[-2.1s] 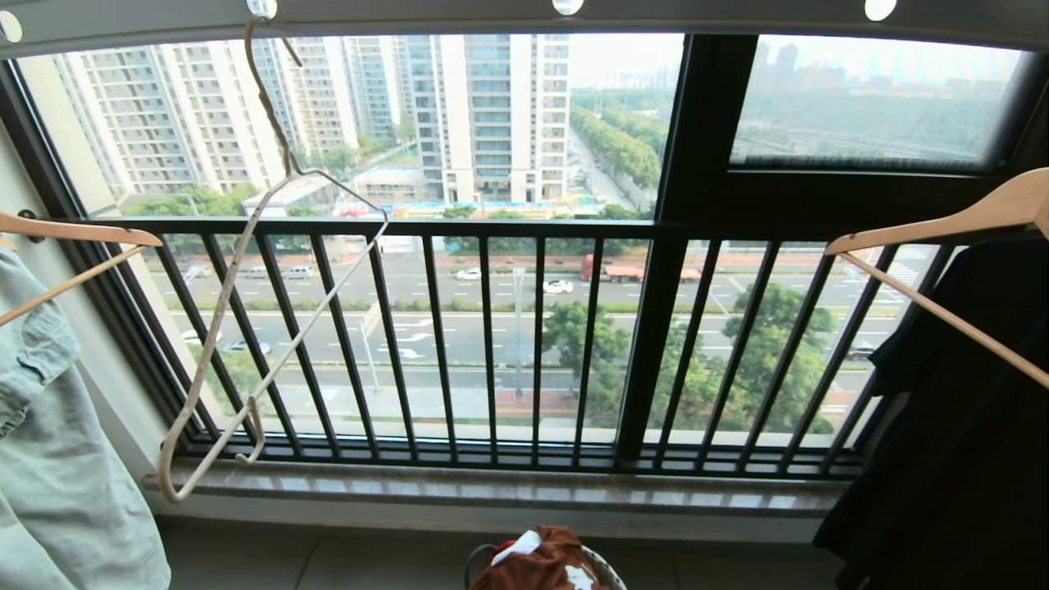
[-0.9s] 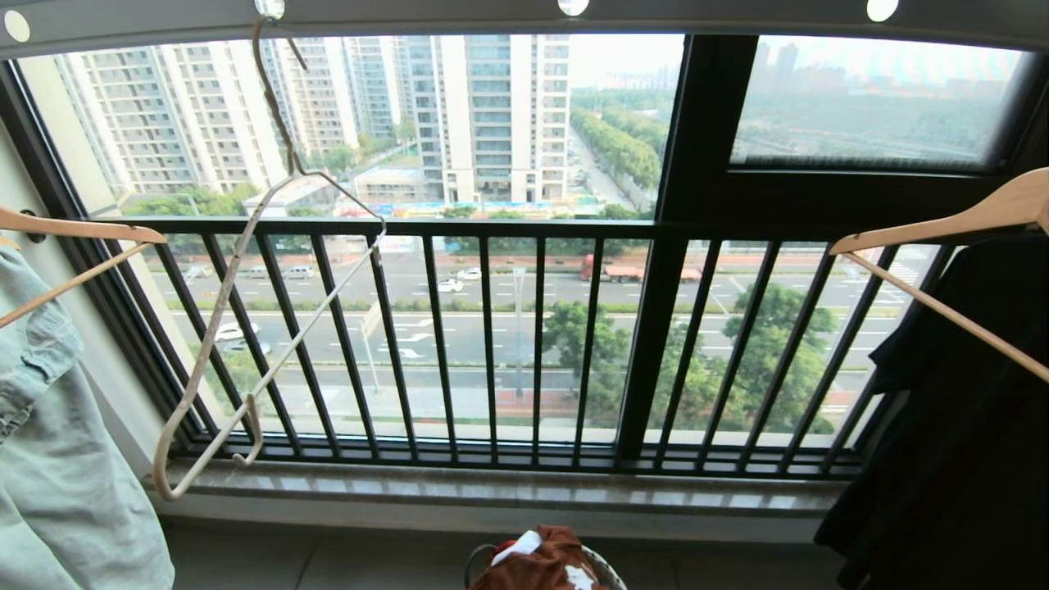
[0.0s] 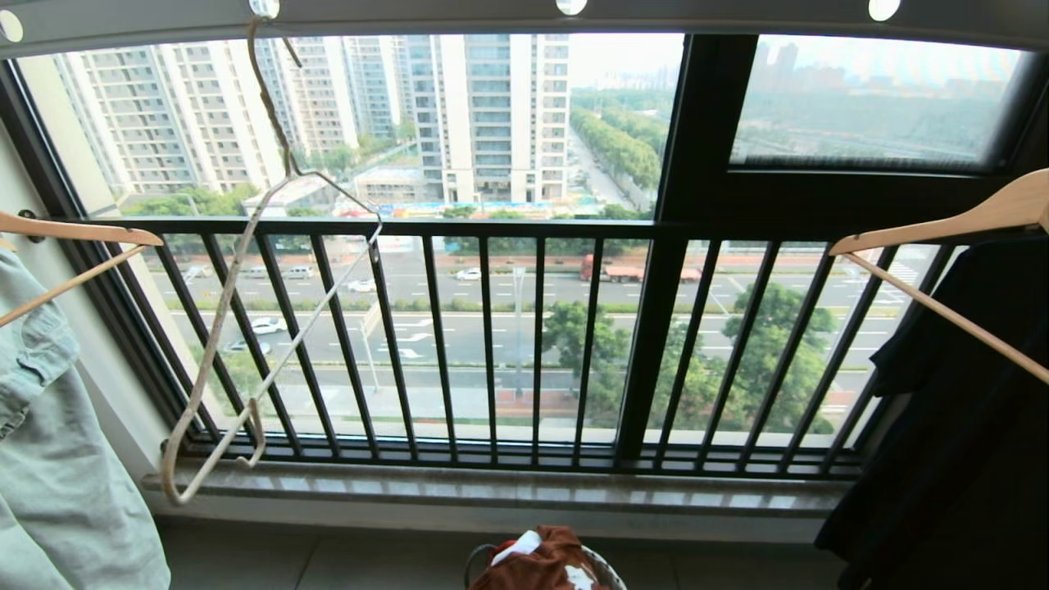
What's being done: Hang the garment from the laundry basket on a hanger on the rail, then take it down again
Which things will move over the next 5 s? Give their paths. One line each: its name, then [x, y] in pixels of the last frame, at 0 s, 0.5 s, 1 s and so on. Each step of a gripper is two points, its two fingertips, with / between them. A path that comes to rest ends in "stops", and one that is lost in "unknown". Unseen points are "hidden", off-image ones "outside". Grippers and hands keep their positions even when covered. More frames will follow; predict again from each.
cream wire hanger: [270, 279] [309, 263] [288, 269] [289, 269] [283, 272] [289, 269] [302, 265] [295, 268] [287, 270] [286, 263] [309, 245]
robot's left gripper: outside outside [84, 211]/[97, 207] [143, 201]/[223, 187] [246, 214]/[357, 215] [276, 242]/[396, 244] [291, 251]/[410, 251] [284, 249]/[407, 249] [264, 254]/[391, 254] [286, 257]/[364, 256] [313, 253]/[323, 252]

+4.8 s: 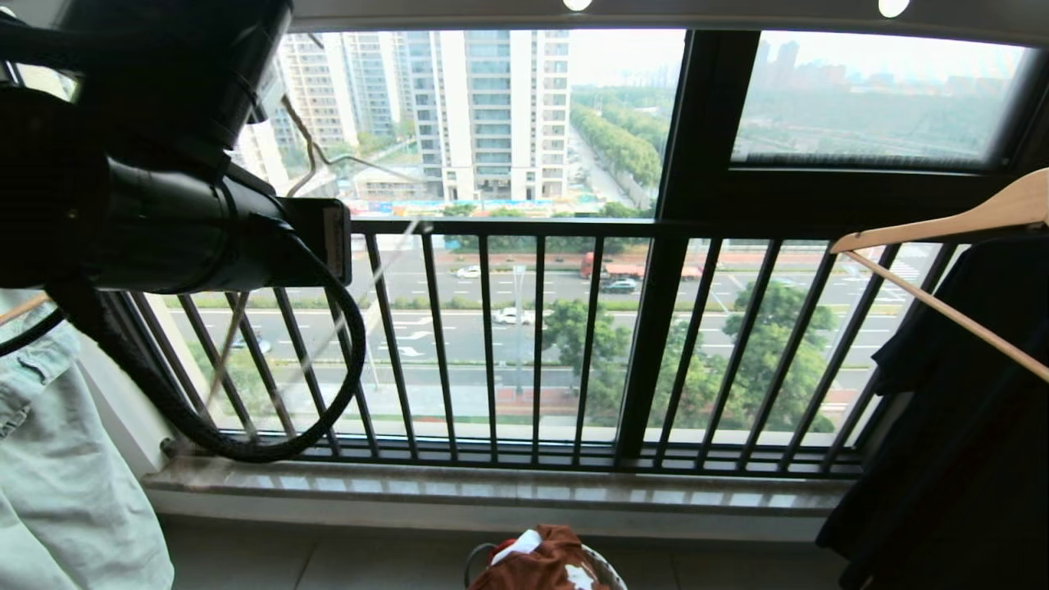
cream wire hanger: [300, 251] [321, 237] [298, 257] [272, 280] [260, 306] [344, 349] [428, 392] [439, 422] [455, 416] [462, 410] [464, 405]
robot's left gripper: [307, 255]/[334, 254] [306, 250]/[315, 249] [271, 231]/[281, 230] [189, 230]/[199, 229] [238, 352]/[246, 355] [350, 416]/[356, 421] [397, 397]/[402, 402] [414, 421]/[418, 425] [430, 415]/[434, 419] stops

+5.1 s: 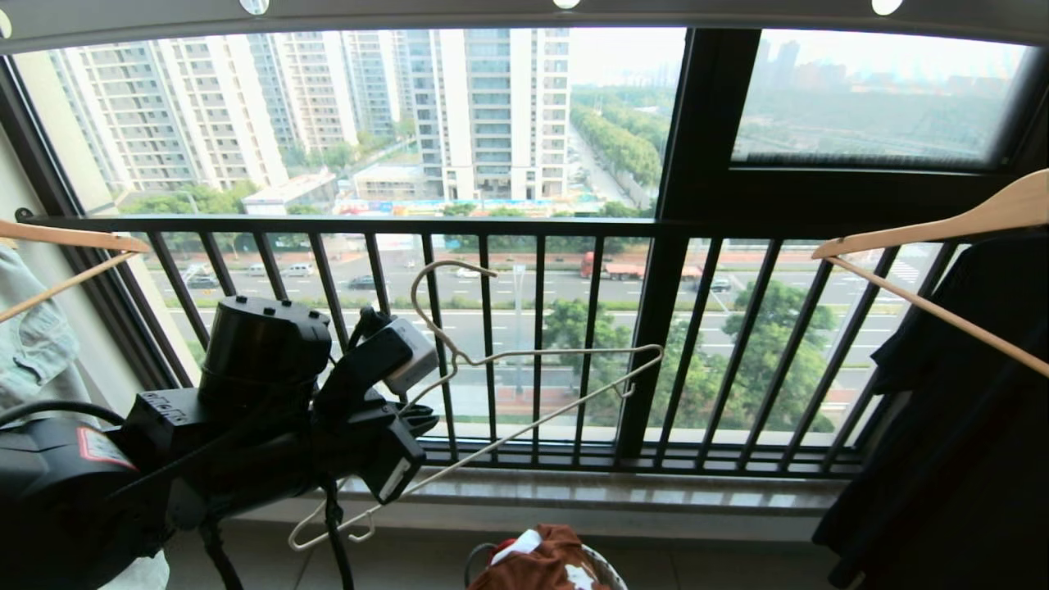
brown drawstring shorts: [536, 575] [537, 573] [540, 570] [542, 564] [544, 552] [547, 539] [548, 522] [550, 508] stops

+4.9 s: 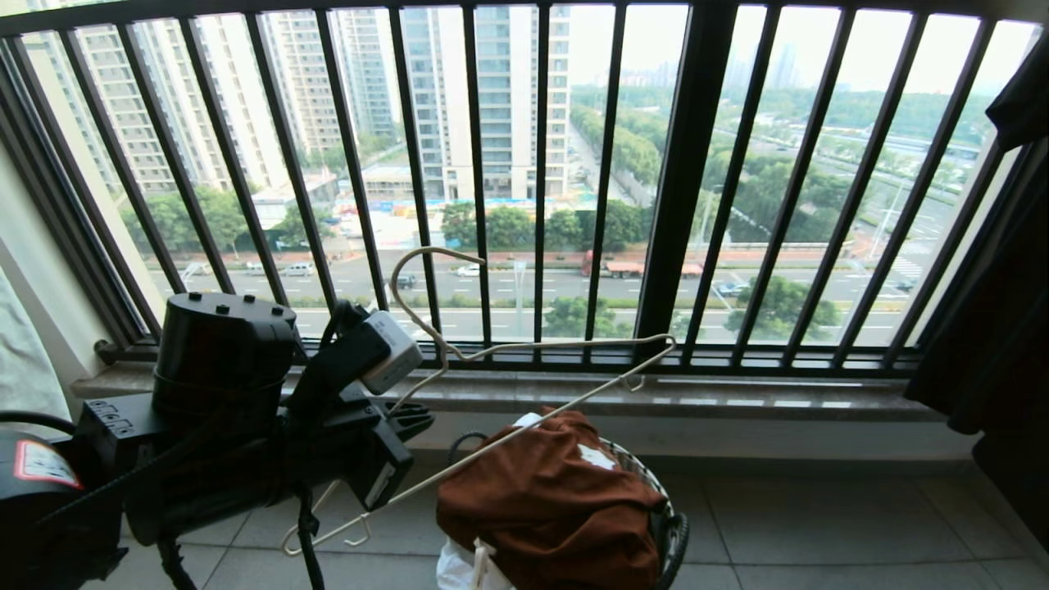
cream wire hanger: [462, 400] [458, 390] [455, 383] [454, 383] [455, 378] [455, 374] [455, 369] [454, 367] [453, 357] [428, 320] [418, 307]
brown drawstring shorts: [551, 503] [551, 503] [551, 503] [551, 501] [553, 492] [556, 482] [558, 473] [560, 463] stops
robot's left gripper: [429, 406]/[433, 412] [425, 398]/[430, 403] [422, 397]/[427, 402] [420, 395]/[425, 399] [421, 396]/[426, 401] [428, 384]/[433, 389] [428, 382]/[433, 387] [427, 382]/[432, 387] [425, 373]/[430, 378] [401, 348]/[407, 352] [386, 322]/[391, 326]

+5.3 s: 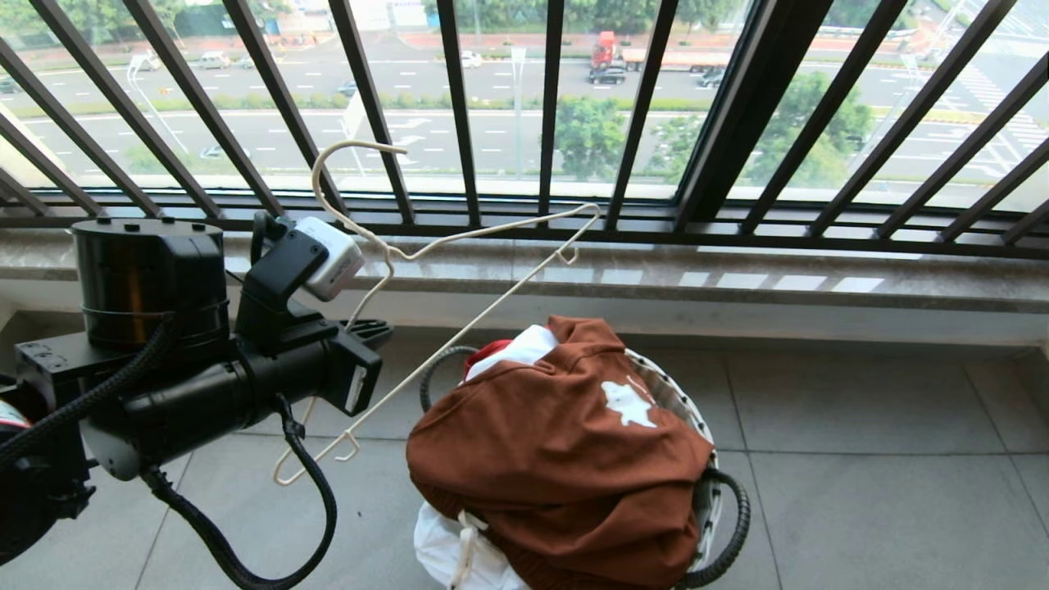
cream wire hanger: [416, 305] [407, 300] [390, 292] [371, 267] [353, 241] [334, 220] [318, 202] [309, 193] [302, 188] [298, 185] [288, 178]
robot's left gripper: [388, 321]/[394, 325] [388, 326]/[394, 330] [366, 322]/[373, 326] [343, 303]/[349, 306] [340, 293]/[347, 295] [322, 272]/[329, 274] [299, 250]/[306, 252] [290, 242]/[297, 244] [288, 241]/[295, 242] [282, 240]/[289, 242] [275, 236]/[282, 238]
robot's right gripper: outside outside outside outside [830, 401]/[831, 401] [682, 405]/[683, 404] [565, 407]/[566, 406] [495, 433]/[497, 431] [455, 500]/[500, 451] [461, 540]/[511, 462] [466, 548]/[511, 463]

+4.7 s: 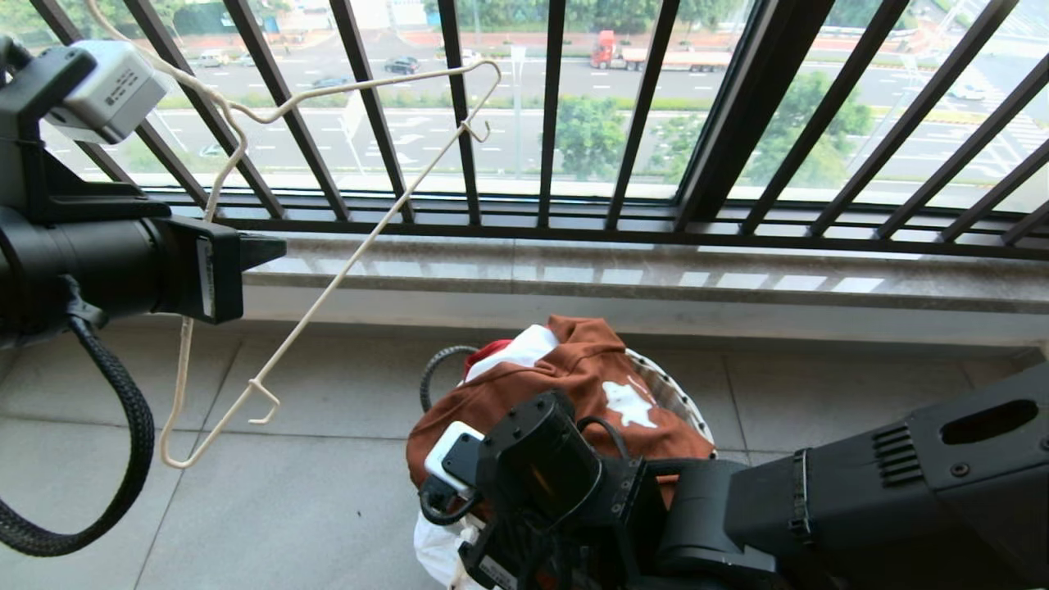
cream wire hanger: [297, 184] [282, 174] [279, 171] [279, 170] [279, 172] [279, 171] [265, 162] [254, 157] stops
brown drawstring shorts: [561, 457] [561, 457] [562, 457] [561, 457] [575, 458] [597, 458] stops
robot's left gripper: [280, 238]/[287, 240] [266, 231]/[273, 232] [264, 229]/[271, 230] [262, 228]/[270, 229] [263, 230]/[271, 231] [263, 230]/[270, 231] [256, 226]/[264, 227] [239, 216]/[247, 218] stops
robot's right gripper: [462, 549]/[510, 465] [474, 527]/[504, 472] [494, 492]/[494, 490] [510, 469]/[510, 467] [574, 423]/[576, 422] [641, 388]/[642, 386] [603, 346]/[604, 345] [567, 327]/[568, 326] [567, 299]/[568, 298] [560, 315]/[574, 306] [566, 326]/[616, 291]

